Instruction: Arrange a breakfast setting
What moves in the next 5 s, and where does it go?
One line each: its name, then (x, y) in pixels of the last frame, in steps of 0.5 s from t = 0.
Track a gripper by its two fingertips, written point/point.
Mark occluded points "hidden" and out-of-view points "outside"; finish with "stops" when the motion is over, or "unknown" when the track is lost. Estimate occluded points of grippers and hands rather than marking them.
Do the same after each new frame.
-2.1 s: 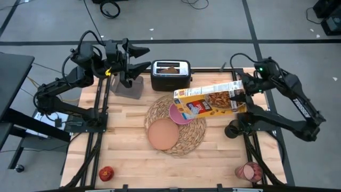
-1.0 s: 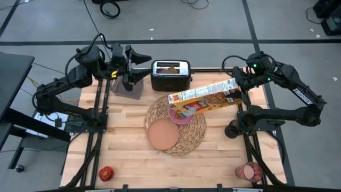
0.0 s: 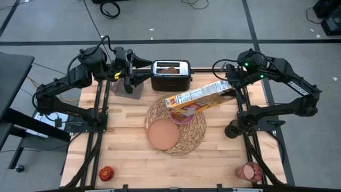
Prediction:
yellow cereal box: (200, 99) (202, 100) (209, 94) (212, 96) (217, 92) (222, 84) (256, 60) (291, 32) (222, 30) (189, 33) (182, 32)
robot's left gripper: (153, 63)/(154, 74) (153, 63)/(154, 73) (153, 61)/(153, 71) (151, 55)/(151, 66) (143, 41)/(143, 51) (137, 33)/(136, 44) (145, 43)/(145, 57) (178, 52)/(178, 65) (190, 55)/(191, 70) (188, 48)/(189, 63) (183, 48)/(183, 53)
robot's right gripper: (220, 96)/(217, 88) (222, 97)/(219, 89) (229, 93)/(228, 85) (231, 97)/(230, 89) (235, 97)/(235, 89) (240, 93)/(239, 84) (262, 77)/(260, 67) (299, 54)/(295, 41) (246, 49)/(243, 39) (221, 52)/(217, 43) (214, 59)/(209, 47)

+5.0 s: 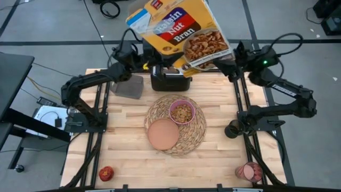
yellow cereal box: (182, 32) (190, 52) (202, 54) (214, 56) (223, 58) (226, 61) (229, 63) (231, 66) (233, 68) stops
robot's left gripper: (183, 48)/(183, 53) (182, 64)/(182, 68) (183, 68)/(184, 72) (155, 58)/(158, 68) (137, 61)/(141, 68) (137, 62)/(141, 70) (137, 62)/(141, 70) (137, 62)/(141, 70) (139, 60)/(142, 67) (164, 65)/(167, 71) (173, 63)/(175, 69)
robot's right gripper: (214, 59)/(209, 47) (206, 67)/(202, 52) (200, 63)/(198, 55) (209, 56)/(210, 54) (218, 63)/(220, 62) (225, 66)/(228, 65) (224, 67)/(233, 64) (230, 72)/(241, 68) (239, 64)/(249, 59) (240, 53)/(245, 43) (229, 65)/(230, 56)

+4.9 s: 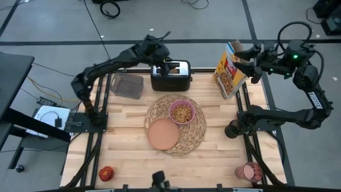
slice of brown toast: (169, 71) (169, 71) (169, 71) (164, 66) (147, 93) (153, 110) (160, 128) (163, 135) stops
robot's left gripper: (172, 61)/(175, 67) (173, 68)/(175, 74) (173, 70)/(173, 71) (166, 61)/(166, 62) (151, 87)/(151, 88) (158, 124)/(158, 125) (163, 126)/(163, 127) (166, 129)/(166, 130) (164, 124)/(166, 128) (162, 115)/(165, 121) (146, 124)/(151, 131)
robot's right gripper: (231, 63)/(232, 54) (227, 65)/(228, 57) (224, 66)/(225, 58) (223, 66)/(224, 57) (218, 67)/(220, 57) (217, 91)/(213, 81) (212, 95)/(210, 86) (210, 95)/(208, 85) (213, 94)/(211, 84) (221, 93)/(219, 81) (219, 82)/(222, 71)

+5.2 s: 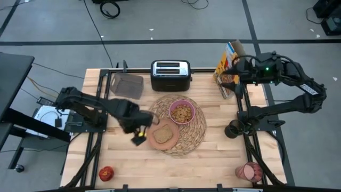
red apple: (107, 173) (107, 173) (107, 173) hidden hidden hidden hidden hidden (108, 174) (119, 138) (145, 104)
robot's left gripper: (130, 133)/(137, 142) (105, 152)/(111, 165) (97, 164)/(104, 177) (101, 168)/(108, 180) (99, 168)/(107, 179) (99, 168)/(106, 179) (101, 168)/(107, 179) (103, 166)/(109, 179) (99, 166)/(105, 178) (116, 132)/(123, 143) (144, 100)/(153, 107)
robot's right gripper: (219, 85)/(221, 74) (204, 99)/(205, 86) (181, 111)/(183, 99) (178, 114)/(179, 101) (179, 118)/(180, 105) (179, 118)/(180, 105) (179, 118)/(180, 105) (179, 118)/(180, 105) (179, 118)/(180, 105) (191, 107)/(192, 94) (197, 106)/(198, 93)

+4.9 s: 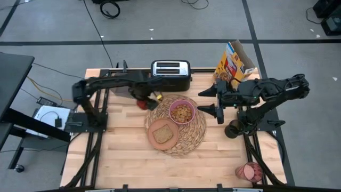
red apple: (143, 103) (156, 105) (159, 108) (158, 108) (158, 108) (158, 108) (159, 107) (160, 105) hidden hidden hidden
robot's left gripper: (140, 101)/(148, 109) (153, 103)/(162, 108) (156, 106)/(165, 111) (154, 106)/(163, 111) (154, 105)/(163, 110) (152, 106)/(162, 111) (154, 103)/(164, 109) (156, 101)/(166, 107) (154, 101)/(164, 107) (155, 103)/(166, 107) (154, 104)/(165, 109)
robot's right gripper: (196, 107)/(197, 94) (198, 101)/(199, 89) (197, 97)/(198, 85) (199, 102)/(198, 89) (199, 102)/(198, 89) (199, 103)/(198, 90) (199, 103)/(198, 90) (200, 105)/(199, 92) (202, 109)/(200, 97) stops

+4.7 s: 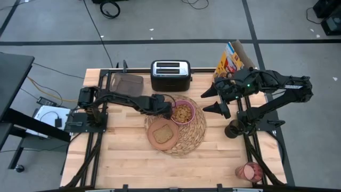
robot's left gripper: (156, 106)/(166, 111) (154, 104)/(165, 109) (154, 105)/(164, 110) (154, 105)/(164, 110) (153, 105)/(164, 110) (153, 105)/(164, 111) (153, 109)/(164, 115) (146, 116)/(156, 124) (137, 105)/(143, 116) (138, 113)/(143, 127) (141, 127)/(143, 142)
robot's right gripper: (202, 110)/(200, 98) (202, 110)/(200, 98) (202, 110)/(200, 98) (202, 110)/(200, 98) (202, 110)/(200, 98) (202, 110)/(200, 98) (202, 110)/(200, 98) (199, 123)/(198, 111) (212, 168)/(218, 161) (237, 189)/(251, 182) (240, 180)/(250, 174)

